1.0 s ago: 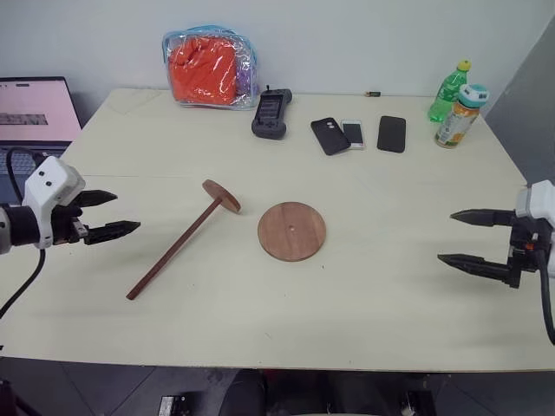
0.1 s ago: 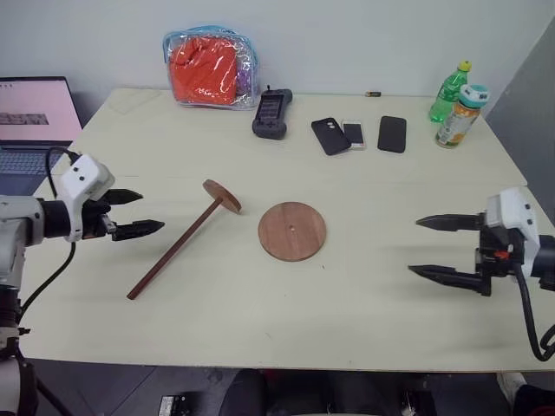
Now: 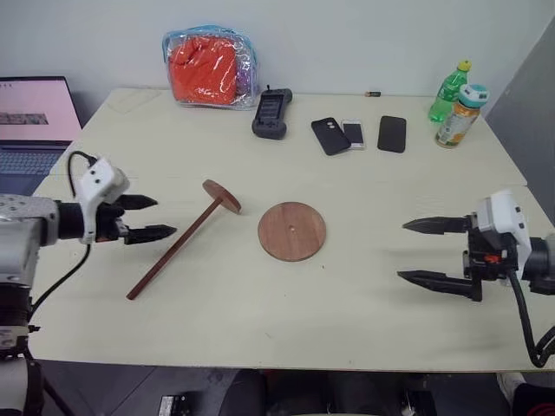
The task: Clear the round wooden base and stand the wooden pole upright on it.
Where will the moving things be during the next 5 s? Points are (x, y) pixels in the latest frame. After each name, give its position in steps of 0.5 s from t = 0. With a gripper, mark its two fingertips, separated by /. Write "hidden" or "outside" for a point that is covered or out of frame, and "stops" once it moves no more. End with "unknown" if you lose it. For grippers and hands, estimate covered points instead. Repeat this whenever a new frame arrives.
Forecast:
wooden pole with round disc top: (188, 234) (186, 235) (196, 240) (193, 237) (192, 232) (243, 183) (293, 134) (297, 134) (302, 140) stops
left gripper: (159, 203)/(177, 230) (206, 206)/(224, 229) (203, 213)/(222, 233) (211, 223)/(218, 231) (209, 222)/(216, 230) (255, 178)/(262, 184) (301, 134)/(308, 138) (304, 135)/(310, 140) (309, 142)/(315, 147) stops
right gripper: (401, 226)/(396, 273) (355, 231)/(350, 285) (355, 224)/(347, 276) (351, 224)/(344, 276) (350, 225)/(343, 278) (359, 215)/(345, 265) (368, 205)/(346, 251) (360, 212)/(336, 257) (357, 224)/(336, 267) (364, 231)/(343, 270) (369, 234)/(347, 271)

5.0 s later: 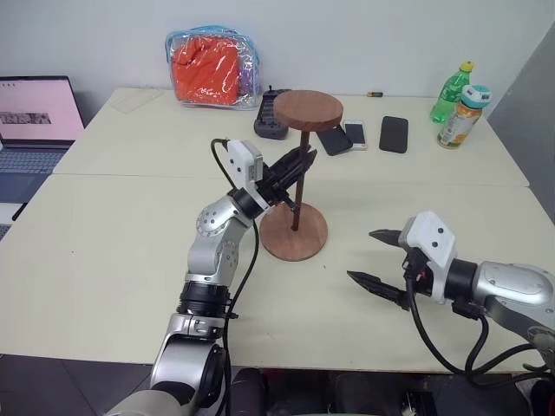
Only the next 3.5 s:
wooden pole with round disc top: (304, 142) (302, 143) (298, 145) (298, 151) (294, 154) (289, 157) (276, 149) (290, 154)
left gripper: (310, 145)/(317, 150) (309, 147)/(315, 152) (304, 149)/(311, 153) (303, 155)/(311, 160) (299, 158)/(307, 163) (295, 161)/(303, 166) (280, 183)/(298, 195) (286, 192)/(302, 210)

